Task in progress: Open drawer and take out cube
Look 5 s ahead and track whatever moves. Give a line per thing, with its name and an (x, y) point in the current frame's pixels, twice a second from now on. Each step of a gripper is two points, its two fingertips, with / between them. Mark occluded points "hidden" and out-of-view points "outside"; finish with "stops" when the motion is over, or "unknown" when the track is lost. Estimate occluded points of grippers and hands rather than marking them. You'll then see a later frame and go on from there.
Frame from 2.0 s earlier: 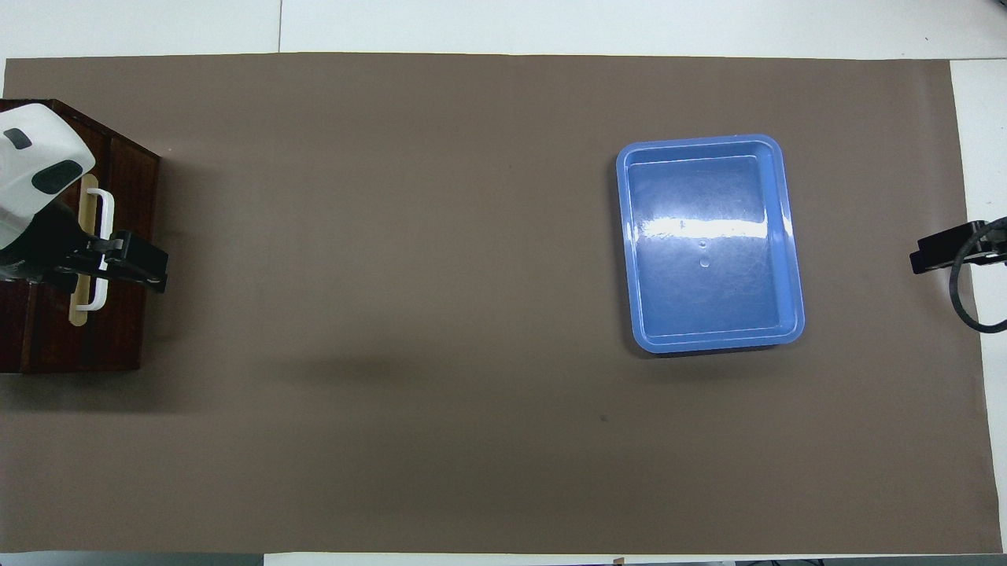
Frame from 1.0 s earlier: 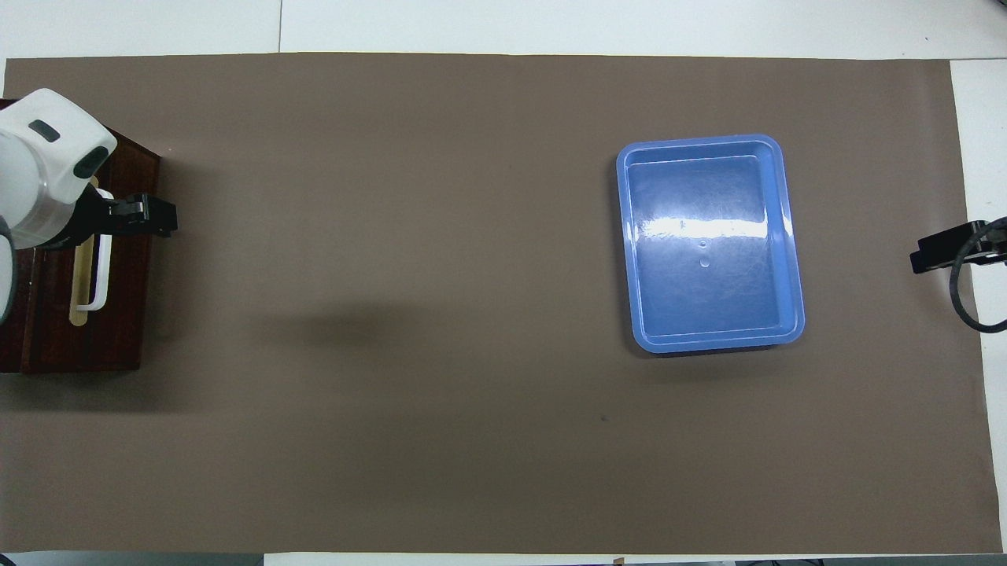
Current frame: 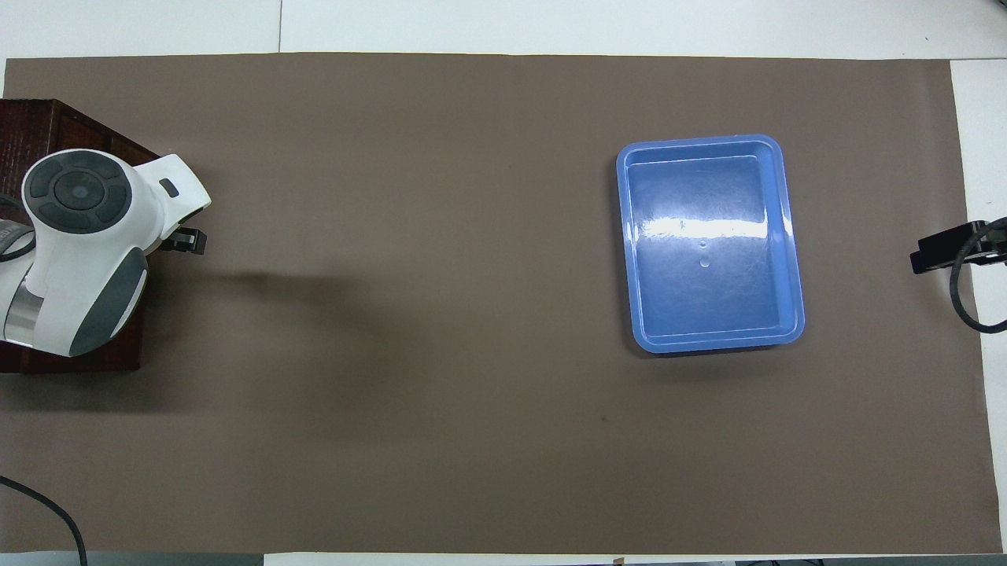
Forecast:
wooden drawer with white handle: (88, 244) (88, 244) (100, 243) (113, 242) stops
yellow cube: hidden hidden hidden (127, 222) (127, 222) (127, 222) (127, 222) (127, 222) (128, 219) (135, 199) (273, 213)
robot's left gripper: (173, 245)/(100, 231) (168, 250)/(97, 234) (220, 241)/(151, 232) (271, 242)/(204, 237) (235, 197)/(158, 206) (86, 164)/(14, 193) (130, 166)/(72, 205) (146, 186)/(90, 222) (122, 197)/(88, 219) (125, 172)/(93, 204) (312, 206)/(302, 248)
robot's right gripper: (1005, 254)/(920, 262) (1005, 255)/(920, 263) (1005, 255)/(920, 263) (1004, 255)/(919, 263) (1004, 255)/(919, 263) (1004, 255)/(919, 263) (1002, 255)/(917, 263) (1002, 255)/(917, 263) (1000, 258)/(914, 265) (872, 301)/(800, 266) (692, 333)/(654, 269)

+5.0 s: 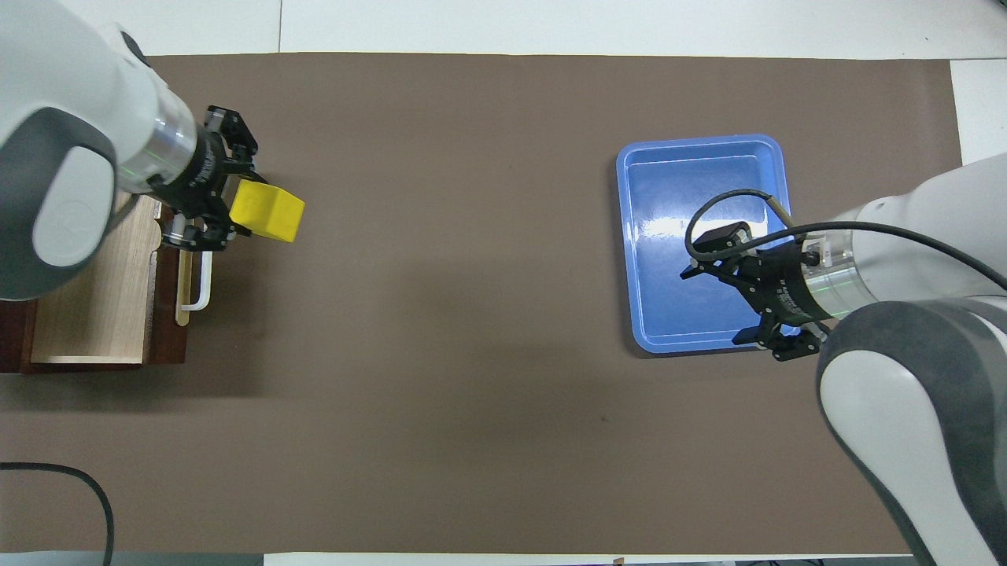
yellow cube: (267, 211) (445, 289) (482, 291) (495, 293) (501, 297) (502, 297) (502, 297) (504, 300) (506, 299) (573, 263) (692, 225)
robot's left gripper: (305, 204)/(295, 246) (427, 274)/(435, 313) (460, 281)/(473, 318) (473, 278)/(485, 316) (478, 282)/(490, 320) (479, 282)/(490, 320) (480, 282)/(491, 320) (481, 287)/(492, 324) (409, 246)/(430, 309) (245, 203)/(254, 266) (147, 194)/(142, 258)
robot's right gripper: (697, 333)/(658, 270) (582, 325)/(563, 259) (549, 342)/(531, 278) (544, 348)/(521, 286) (541, 335)/(519, 273) (524, 340)/(500, 278) (525, 338)/(502, 277) (515, 319)/(503, 282) (515, 318)/(503, 282) (639, 255)/(634, 217) (709, 252)/(707, 219)

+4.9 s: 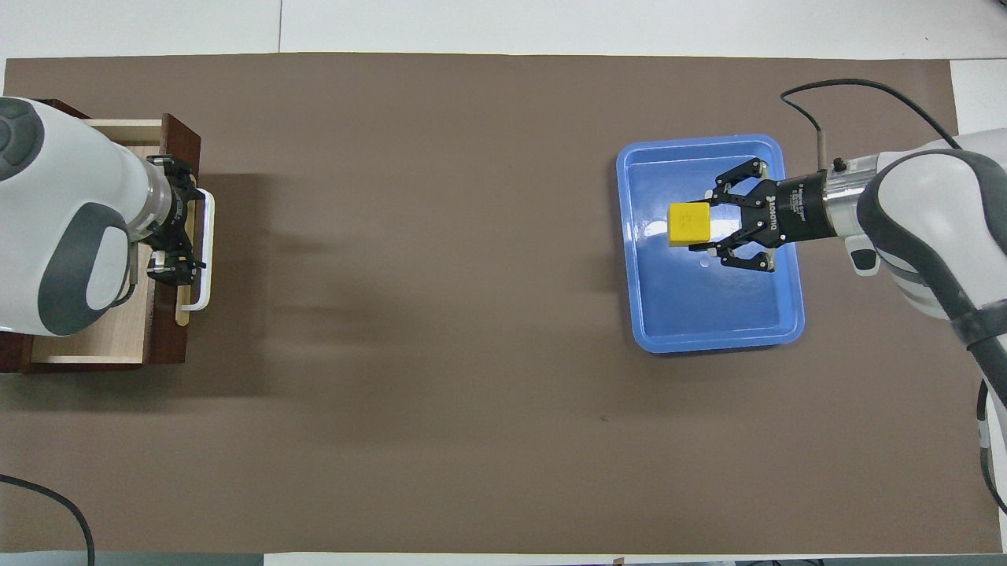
wooden drawer with white handle: (115, 242) (93, 244) stops
yellow cube: (689, 223) (694, 236) (666, 250) (667, 272) (667, 279) stops
robot's left gripper: (162, 194)/(159, 259) (81, 195)/(72, 260) (110, 183)/(93, 253) (119, 238)/(45, 289) (162, 268)/(80, 285) (163, 260)/(77, 269) (171, 263)/(89, 273) (170, 267)/(89, 268) (161, 250)/(77, 249) stops
robot's right gripper: (708, 250)/(706, 215) (697, 249)/(695, 217) (667, 275)/(662, 243) (669, 295)/(663, 264) (675, 305)/(665, 259) (686, 290)/(676, 234) (757, 260)/(735, 195) (860, 251)/(799, 214) outside/(926, 258) (988, 258)/(904, 260) (983, 250)/(898, 254)

